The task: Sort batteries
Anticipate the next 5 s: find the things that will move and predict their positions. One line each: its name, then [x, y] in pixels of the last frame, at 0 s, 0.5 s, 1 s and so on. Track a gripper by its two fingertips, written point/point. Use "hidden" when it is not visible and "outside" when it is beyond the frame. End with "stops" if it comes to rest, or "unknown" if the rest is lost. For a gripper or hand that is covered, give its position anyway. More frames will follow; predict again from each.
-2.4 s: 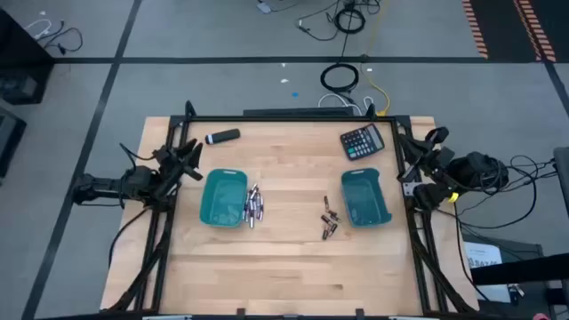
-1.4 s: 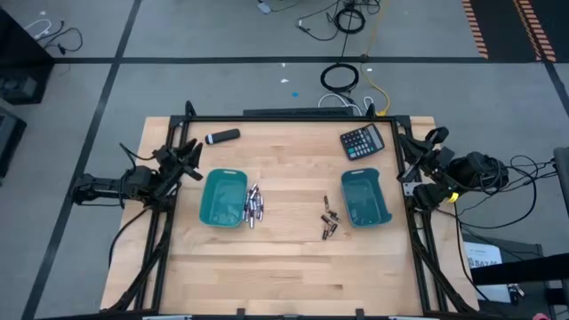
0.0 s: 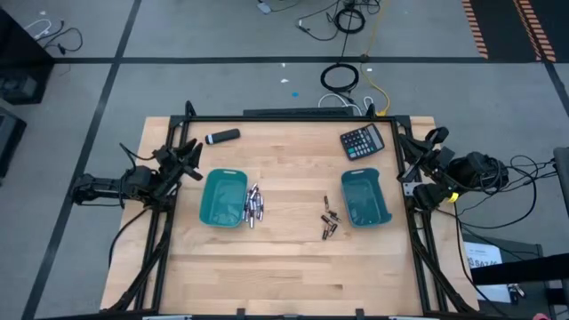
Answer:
robot's left gripper: [197, 139]/[202, 143] [197, 139]/[202, 143] [195, 138]/[201, 142] [190, 136]/[196, 138] [185, 134]/[192, 136] [186, 134]/[193, 137] [189, 134]/[196, 137] [218, 142]/[225, 148] [248, 165]/[253, 174] [238, 205]/[244, 214] [234, 237]/[239, 246]
robot's right gripper: [399, 135]/[399, 135] [399, 135]/[399, 135] [398, 136]/[398, 136] [396, 136]/[396, 136] [399, 133]/[399, 133] [402, 130]/[402, 130] [400, 133]/[400, 133] [399, 142]/[399, 142] [354, 156]/[356, 152] [345, 161]/[348, 156] [347, 161]/[350, 156]

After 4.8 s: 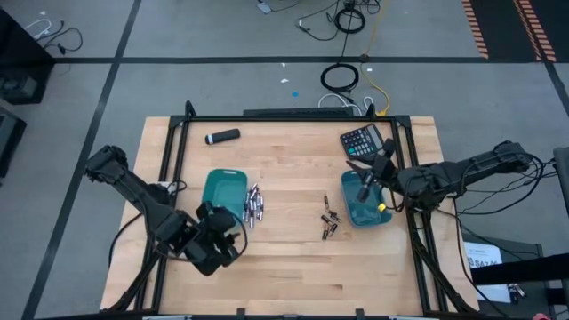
green plastic bin: [223, 197] [223, 197] [223, 196] [223, 192] [222, 188] stops
silver and blue battery: [261, 204] [261, 204] [261, 204] [261, 204] [261, 204] [261, 204] [261, 204] hidden hidden hidden [275, 200]
silver and blue battery: [260, 214] [260, 214] [260, 214] [260, 214] [260, 214] [260, 214] hidden hidden hidden hidden [274, 215]
robot's left gripper: [236, 226]/[241, 235] [238, 248]/[240, 258] [229, 238]/[230, 248] [213, 223]/[214, 232] [204, 211]/[206, 220] [243, 231]/[247, 239] [253, 226]/[260, 231] [247, 219]/[255, 223] stops
robot's right gripper: [347, 160]/[350, 156] [348, 163]/[351, 158] [348, 160]/[351, 156] [348, 161]/[351, 156] [346, 166]/[349, 162] [340, 176]/[343, 171] [349, 174]/[351, 169] [348, 178]/[350, 174] stops

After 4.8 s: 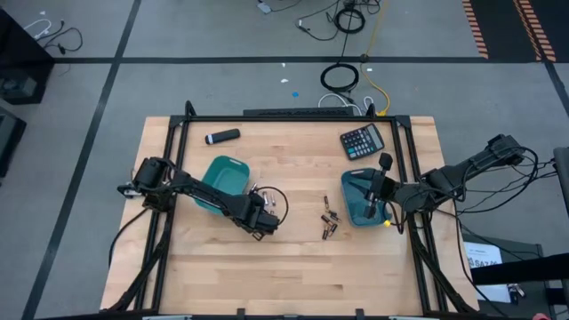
silver and blue battery: [272, 214] [278, 217] [284, 220] [291, 222] [300, 223] [309, 225] [317, 227] [323, 228] stops
silver and blue battery: hidden [276, 217] [281, 218] [286, 220] [292, 222] [299, 224] [307, 226] [314, 228] [319, 230] stops
robot's left gripper: [242, 215]/[248, 221] [247, 219]/[253, 225] [246, 221]/[251, 228] [251, 225]/[252, 227] [246, 210]/[248, 212] [228, 191]/[230, 195] [241, 194]/[249, 207] [293, 218]/[302, 229] [282, 211]/[291, 222] [280, 193]/[290, 201] [281, 190]/[291, 199]
robot's right gripper: [348, 181]/[349, 176] [347, 181]/[349, 176] [347, 181]/[349, 176] [347, 181]/[349, 176] [347, 180]/[349, 176] [346, 184]/[347, 179] [346, 186]/[348, 181] [346, 188]/[347, 183] [346, 188]/[347, 183] [345, 188]/[345, 183] [345, 194]/[345, 189]

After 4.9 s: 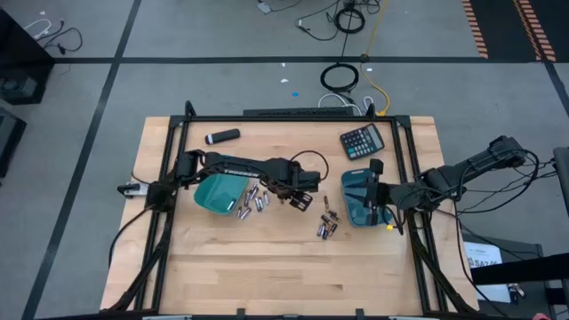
robot's left gripper: [281, 192]/[292, 199] [280, 186]/[274, 198] [286, 189]/[276, 197] [283, 189]/[272, 195] [285, 195]/[276, 199] [278, 199]/[277, 199] [269, 191]/[268, 192] [239, 186]/[239, 188] [221, 176]/[223, 184] [252, 193]/[260, 199] [252, 213]/[260, 219]
robot's right gripper: [344, 193]/[345, 188] [343, 189]/[344, 184] [343, 187]/[344, 182] [340, 187]/[341, 182] [334, 188]/[336, 183] [334, 189]/[336, 184] [334, 188]/[335, 184] [334, 189]/[335, 184] [334, 189]/[335, 184] [336, 190]/[337, 185] [338, 200]/[339, 195]

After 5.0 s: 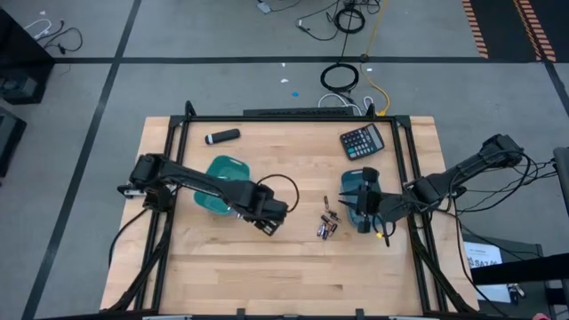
robot's left gripper: [252, 213]/[260, 219] [243, 209]/[250, 217] [245, 208]/[251, 216] [248, 214]/[252, 219] [250, 210]/[251, 212] [231, 190]/[232, 192] [222, 178]/[231, 190] [247, 210]/[257, 220] [237, 220]/[247, 231] [227, 212]/[235, 223] [240, 213]/[250, 223]

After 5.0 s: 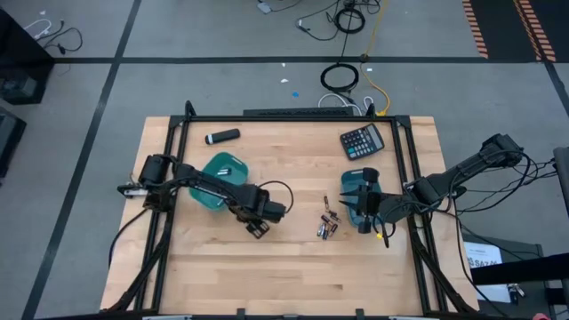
robot's left gripper: [240, 213]/[250, 223] [239, 213]/[250, 221] [236, 215]/[245, 222] [240, 216]/[241, 216] [242, 214]/[245, 216] [243, 216]/[250, 220] [255, 201]/[262, 204] [266, 192]/[273, 195] [263, 198]/[270, 201] [263, 196]/[268, 200] [265, 190]/[267, 191]

